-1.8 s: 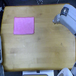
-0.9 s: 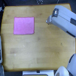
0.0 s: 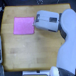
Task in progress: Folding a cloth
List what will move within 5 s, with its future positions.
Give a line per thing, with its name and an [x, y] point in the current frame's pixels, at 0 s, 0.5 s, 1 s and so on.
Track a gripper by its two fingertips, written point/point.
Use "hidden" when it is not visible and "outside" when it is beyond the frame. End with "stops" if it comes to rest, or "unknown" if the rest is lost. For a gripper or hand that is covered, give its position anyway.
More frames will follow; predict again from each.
pink cloth: [24, 26] [24, 26] [24, 26] [25, 25] [25, 24] [26, 24] [26, 24] [27, 24] [27, 24] [27, 25] [25, 25]
robot gripper: [33, 25]/[35, 27] [29, 25]/[32, 27] [28, 24]/[30, 26] [28, 22]/[31, 24] [29, 21]/[31, 23] [30, 21]/[32, 23] [31, 21]/[32, 22] [32, 22]/[33, 22] [32, 23]/[33, 23] [32, 23]/[32, 24] [27, 23]/[28, 24]

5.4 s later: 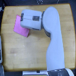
pink cloth: [22, 26] [20, 25] [17, 22] [16, 21] stops
robot gripper: [23, 24]/[24, 25] [19, 23]/[20, 24] [14, 18]/[15, 19] [11, 17]/[12, 18] [11, 19]/[12, 19] [10, 19]/[11, 20] [10, 17]/[11, 19] [9, 15]/[12, 17] [8, 14]/[11, 16] [8, 12]/[11, 15] [13, 6]/[15, 8]

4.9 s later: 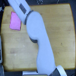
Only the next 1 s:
robot gripper: [11, 7]/[13, 9] [19, 2]/[21, 4] [31, 2]/[33, 5]

